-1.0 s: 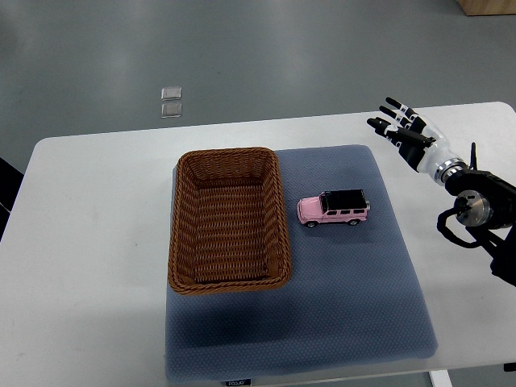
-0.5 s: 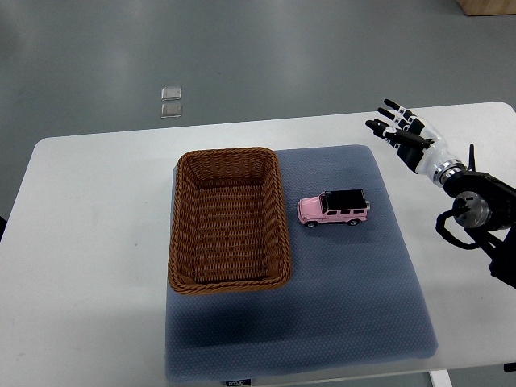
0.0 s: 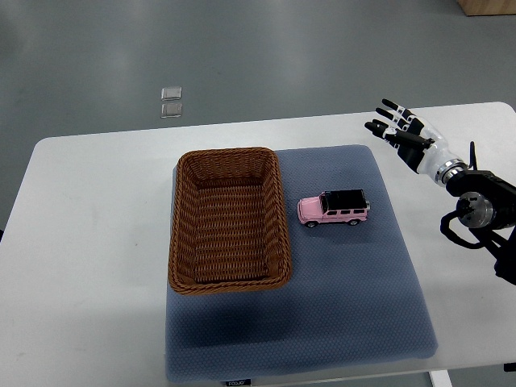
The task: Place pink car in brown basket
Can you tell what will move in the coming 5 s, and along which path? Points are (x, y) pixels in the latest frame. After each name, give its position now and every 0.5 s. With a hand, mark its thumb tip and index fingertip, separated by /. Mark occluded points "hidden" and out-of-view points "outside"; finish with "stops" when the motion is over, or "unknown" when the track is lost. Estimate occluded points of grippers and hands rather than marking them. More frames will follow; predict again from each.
pink toy car: (334, 208) (334, 208) (334, 208) (334, 208) (334, 208) (334, 207) (335, 196) (329, 163) (266, 169) (227, 183) (230, 187)
five-fingered robot hand: (373, 133)/(365, 125) (359, 133)/(368, 128) (351, 153)/(350, 124) (354, 198)/(317, 153) (351, 224)/(317, 178) (354, 225)/(325, 184) (351, 209)/(338, 175) (345, 176)/(335, 142) (287, 180)/(270, 145) (252, 192)/(228, 156) (259, 196)/(229, 159)

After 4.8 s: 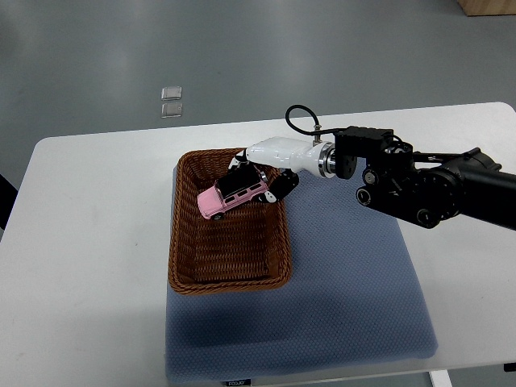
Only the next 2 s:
pink toy car: (233, 192) (226, 178) stops
five-fingered robot hand: (256, 199)/(232, 167) (266, 186)/(229, 143) (290, 117)/(312, 85) (325, 123)/(331, 100) (360, 128)/(350, 115)

